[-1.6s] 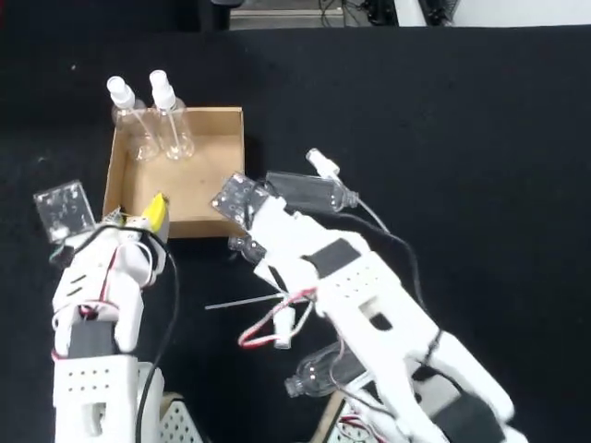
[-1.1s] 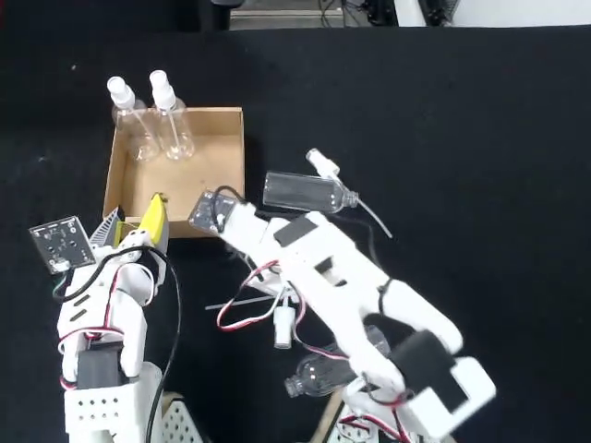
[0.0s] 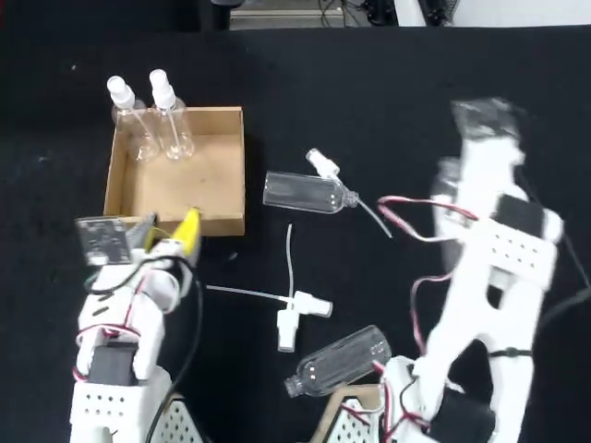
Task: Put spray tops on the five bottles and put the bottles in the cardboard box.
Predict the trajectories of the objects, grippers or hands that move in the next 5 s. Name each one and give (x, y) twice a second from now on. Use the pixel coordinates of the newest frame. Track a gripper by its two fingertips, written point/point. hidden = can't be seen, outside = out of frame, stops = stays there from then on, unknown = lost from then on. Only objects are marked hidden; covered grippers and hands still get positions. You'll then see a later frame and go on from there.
clear plastic bottle: (450, 214) (413, 225) (377, 238) (365, 247) (365, 248) (363, 247) (360, 246) stops
left gripper: (155, 214)/(195, 209) (176, 224)/(216, 224) (199, 235)/(240, 243) (215, 239)/(257, 251) (217, 238)/(259, 249) (208, 237)/(249, 247) (192, 236)/(234, 241) (176, 234)/(218, 235) (164, 231)/(205, 230) (152, 228)/(193, 224) (140, 226)/(181, 219)
right gripper: (434, 205)/(472, 209) (397, 216)/(434, 222) (360, 229)/(398, 235) (378, 230)/(419, 234) (394, 244)/(435, 248) (381, 272)/(410, 264) (365, 297)/(377, 273) (349, 323)/(344, 281) (342, 342)/(340, 302) (335, 361)/(336, 323) (328, 368)/(333, 331)

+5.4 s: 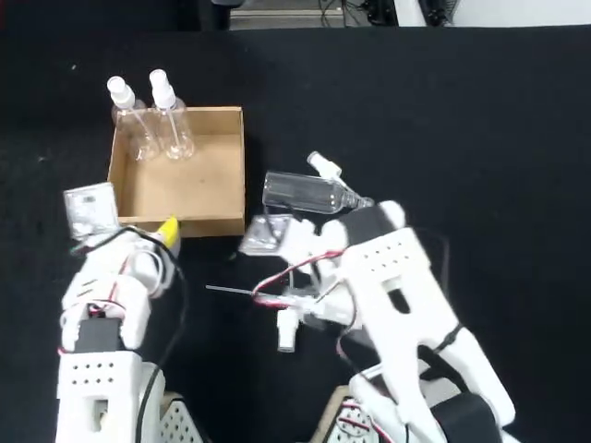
clear plastic bottle: (338, 320) (268, 331) (261, 305) (271, 276) (288, 267) (305, 258) (305, 258) (305, 258) (307, 253) (310, 246) (274, 234)
white spray top with tube: (304, 289) (304, 289) hidden (292, 304) (292, 304) (292, 304) (292, 304) (292, 304) (271, 337) (245, 379) (230, 404)
white spray top with tube: (273, 316) hidden hidden (283, 317) (282, 319) (281, 321) (281, 321) (281, 321) (257, 353) (227, 393) (209, 417)
left gripper: (133, 226)/(175, 218) (70, 233)/(108, 224) (76, 243)/(115, 239) (128, 242)/(168, 245) (170, 237)/(210, 242) (211, 232)/(253, 240) (270, 224)/(313, 244) (282, 221)/(335, 233) (287, 223)/(339, 232) (294, 225)/(341, 234) (262, 214)/(308, 223)
right gripper: (321, 333)/(335, 296) (254, 345)/(275, 313) (247, 316)/(273, 288) (270, 278)/(302, 258) (323, 250)/(361, 243) (377, 221)/(420, 228) (401, 223)/(442, 236) stops

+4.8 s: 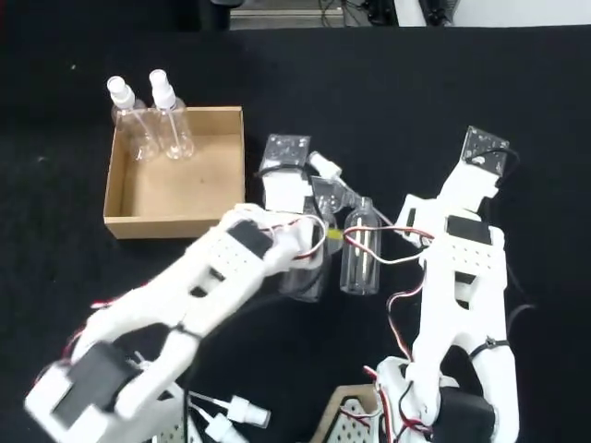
clear plastic bottle: (311, 243) (219, 221) (87, 247) (54, 263) (21, 279) (7, 285) (7, 285) (7, 285) (7, 285) (26, 281) (49, 297)
white spray top with tube: (230, 404) (230, 404) (230, 404) (230, 404) (230, 404) (230, 404) (227, 414) (249, 397) (276, 324) (286, 293) (284, 293)
white spray top with tube: (209, 417) (209, 417) (209, 417) (209, 417) (209, 417) (209, 417) (216, 422) (243, 419) (273, 350) (283, 321) (282, 319)
left gripper: (297, 226)/(342, 234) (210, 197)/(257, 205) (66, 224)/(113, 220) outside outside outside outside outside outside (4, 258)/(42, 237) (20, 274)/(60, 258)
right gripper: (404, 225)/(444, 240) (404, 225)/(444, 240) (318, 274)/(354, 255) (274, 335)/(307, 311) (230, 396)/(261, 367) (212, 435)/(245, 401) (225, 437)/(242, 413) (248, 417)/(264, 396) (275, 342)/(292, 322) (284, 312)/(305, 290) (286, 295)/(313, 273)

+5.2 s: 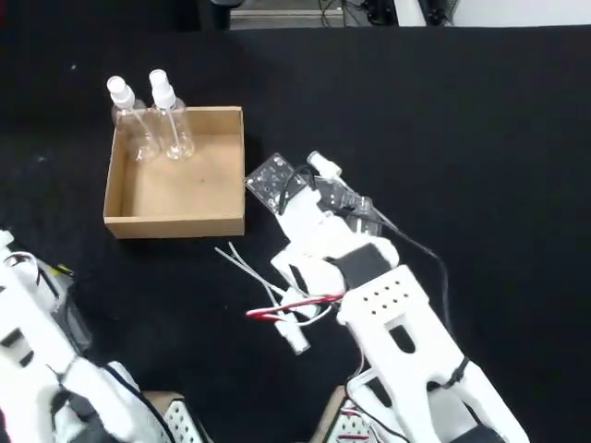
clear plastic bottle: (55, 309) (48, 319) (48, 324) (47, 328) (39, 326) (35, 319) (70, 297) (115, 265) (124, 252) (158, 245) (214, 247)
white spray top with tube: (284, 293) (284, 293) (284, 293) (284, 293) (284, 293) (284, 293) (284, 293) (284, 288) (313, 269) (364, 248) (405, 240)
left gripper: (30, 284)/(71, 271) (28, 292)/(76, 287) (29, 303)/(88, 307) (30, 313)/(91, 323) (25, 310)/(72, 316) (20, 302)/(66, 301) (46, 288)/(90, 281) (95, 254)/(141, 254) (106, 242)/(153, 244) (144, 232)/(186, 245) (212, 228)/(240, 266)
right gripper: (289, 284)/(317, 262) (292, 293)/(319, 270) (292, 293)/(319, 270) (292, 293)/(319, 270) (288, 300)/(316, 278) (284, 311)/(311, 288) (290, 322)/(309, 294) (293, 311)/(308, 292) (324, 291)/(338, 273) (378, 271)/(391, 250) (424, 261)/(434, 238)

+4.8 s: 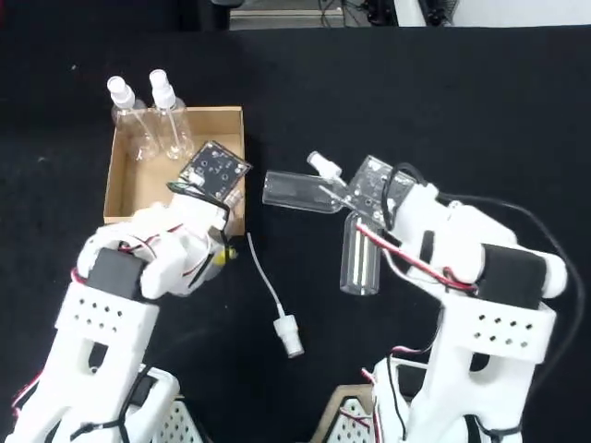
clear plastic bottle: (207, 243) (225, 253) (233, 248) (236, 248) (239, 253) (250, 255) (257, 256) (262, 259) (267, 261) (256, 239) (241, 211)
white spray top with tube: (406, 238) (404, 242) (397, 247) (386, 262) (383, 267) (383, 267) (372, 265) (358, 263) (344, 262) (328, 224) (312, 178)
left gripper: (199, 223)/(235, 253) (232, 235)/(248, 286) (238, 231)/(250, 280) (241, 230)/(251, 279) (243, 236)/(253, 285) (255, 236)/(264, 285) (262, 237)/(271, 286) (268, 239)/(276, 288) (273, 241)/(281, 290) (261, 220)/(280, 260) (244, 192)/(278, 222)
right gripper: (425, 260)/(435, 237) (423, 263)/(432, 239) (418, 268)/(426, 243) (407, 281)/(414, 256) (404, 284)/(411, 260) (404, 284)/(411, 260) (393, 285)/(399, 257) (378, 285)/(383, 252) (363, 285)/(368, 247) (382, 255)/(398, 228) (409, 218)/(440, 205)

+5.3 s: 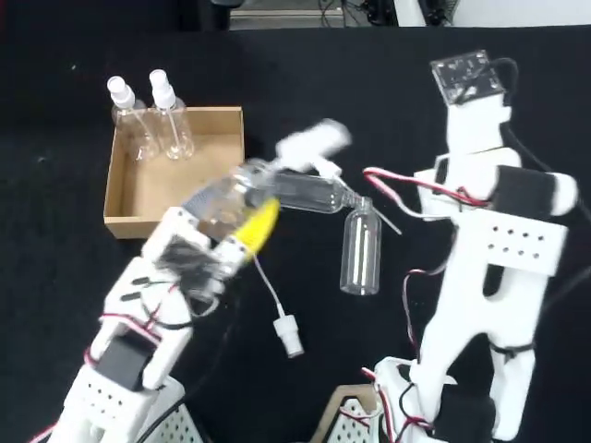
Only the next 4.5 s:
clear plastic bottle: (233, 195) (183, 186) (78, 205) hidden hidden hidden hidden hidden hidden hidden
white spray top with tube: (303, 150) (176, 146) hidden hidden hidden hidden hidden hidden hidden hidden
left gripper: (235, 175)/(277, 199) (163, 169)/(218, 170) (64, 186)/(99, 175) outside outside outside outside outside (0, 245)/(0, 221) (0, 245)/(0, 222)
right gripper: (426, 196)/(465, 191) (371, 214)/(411, 208) (353, 226)/(392, 221) (351, 230)/(391, 226) stops

